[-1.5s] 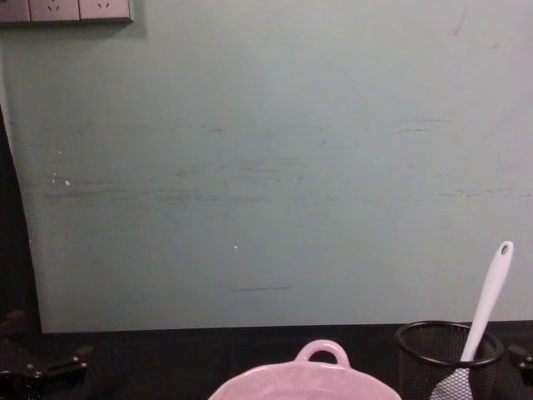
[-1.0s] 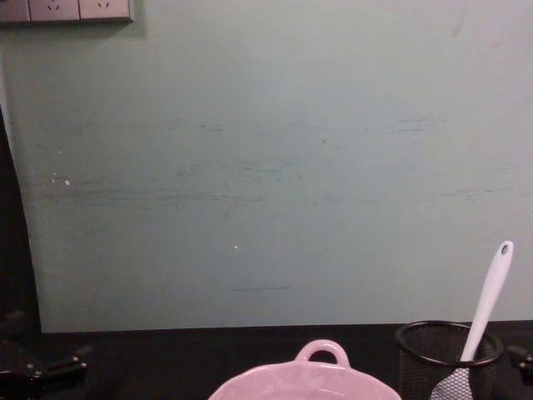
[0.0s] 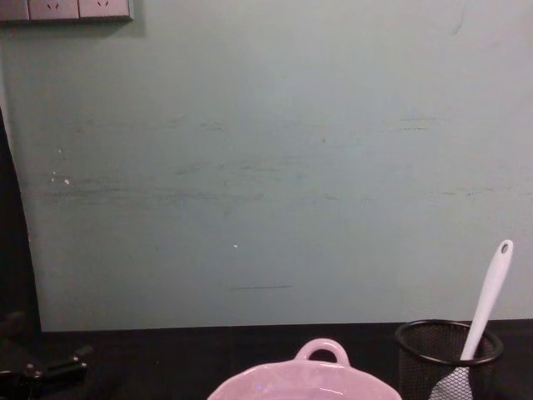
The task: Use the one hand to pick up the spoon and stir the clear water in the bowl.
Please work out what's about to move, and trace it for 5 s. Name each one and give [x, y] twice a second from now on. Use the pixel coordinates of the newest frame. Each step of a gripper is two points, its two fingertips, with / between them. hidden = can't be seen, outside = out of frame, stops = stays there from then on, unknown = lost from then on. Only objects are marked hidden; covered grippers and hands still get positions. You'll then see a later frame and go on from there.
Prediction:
white silicone spatula: [471, 349] [471, 349] [471, 349] [471, 349] [471, 349] [471, 349] [471, 349] [472, 338] [483, 268] [448, 260] [383, 294]
robot's right gripper: outside outside [497, 264]/outside [477, 261]/[523, 293] [470, 264]/[517, 288] [468, 266]/[515, 288] [477, 270]/[505, 284] [491, 276]/[499, 279] [499, 215]/[505, 217] [478, 73]/[485, 72] [344, 159]/[351, 156]

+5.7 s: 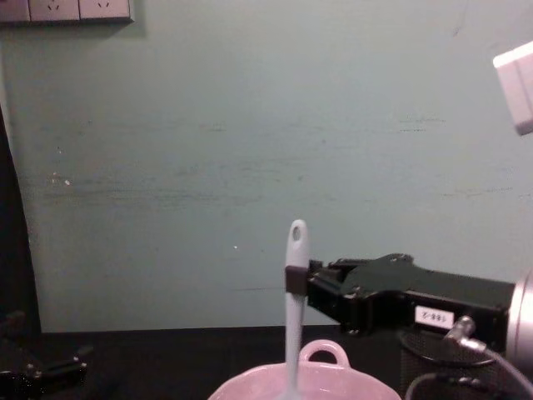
white silicone spatula: [292, 342] [292, 330] [305, 330] [313, 336] [281, 332] [328, 315] [316, 335] [276, 336] [322, 314] [339, 333] [322, 324]
robot's right gripper: [289, 278]/[296, 274] [266, 268]/[274, 264] [323, 250]/[330, 245] [308, 274]/[316, 270] [276, 263]/[285, 260] [333, 246]/[341, 242] [308, 274]/[317, 271] [270, 269]/[279, 266] [334, 236]/[342, 234] [327, 274]/[335, 271] [264, 280]/[273, 277]

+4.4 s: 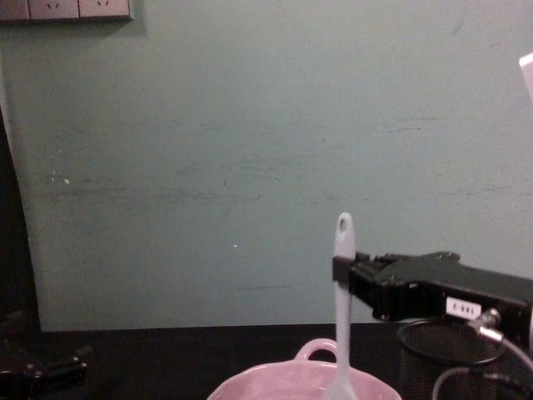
white silicone spatula: [342, 335] [326, 326] [309, 317] [293, 321] [276, 325] [271, 328] [311, 324] [351, 320] [376, 322] [351, 331] [289, 348]
robot's right gripper: [340, 265]/[348, 262] [264, 289]/[273, 286] [300, 247]/[308, 244] [332, 254]/[340, 251] [275, 282]/[284, 279] [259, 254]/[267, 251] [298, 241]/[307, 239] [346, 241]/[354, 239] [380, 249]/[388, 246] [351, 257]/[359, 255] [289, 279]/[297, 276]

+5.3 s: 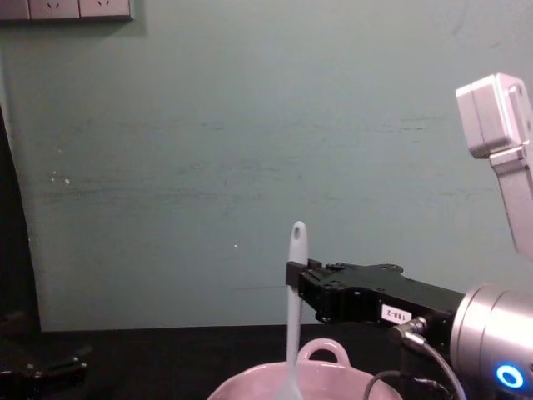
white silicone spatula: [293, 338] [345, 327] [323, 354] [311, 341] [321, 324] [344, 295] [377, 239] [442, 204] [479, 230] [480, 273] [473, 311]
robot's right gripper: [292, 271]/[301, 269] [344, 260]/[352, 257] [317, 289]/[326, 286] [278, 277]/[286, 275] [318, 251]/[326, 249] [344, 223]/[352, 222] [385, 147]/[392, 149] [479, 112]/[485, 116] [508, 147]/[514, 151] [500, 213]/[506, 216] [487, 248]/[493, 251]

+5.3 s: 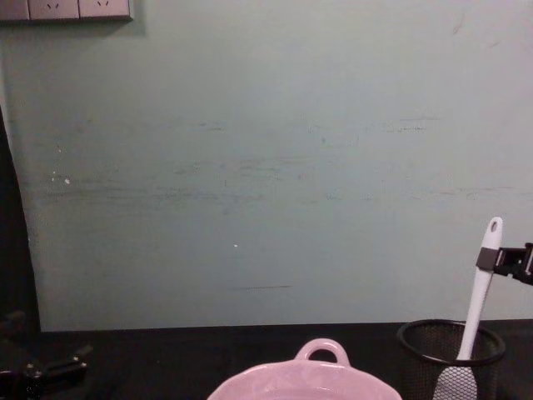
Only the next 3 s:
white silicone spatula: [469, 333] [466, 338] [468, 343] [471, 348] stops
robot's right gripper: [484, 257]/[491, 260] [482, 265]/[488, 268] [473, 260]/[491, 269] [461, 255]/[501, 274] [460, 266]/[515, 273] [523, 273]/outside outside

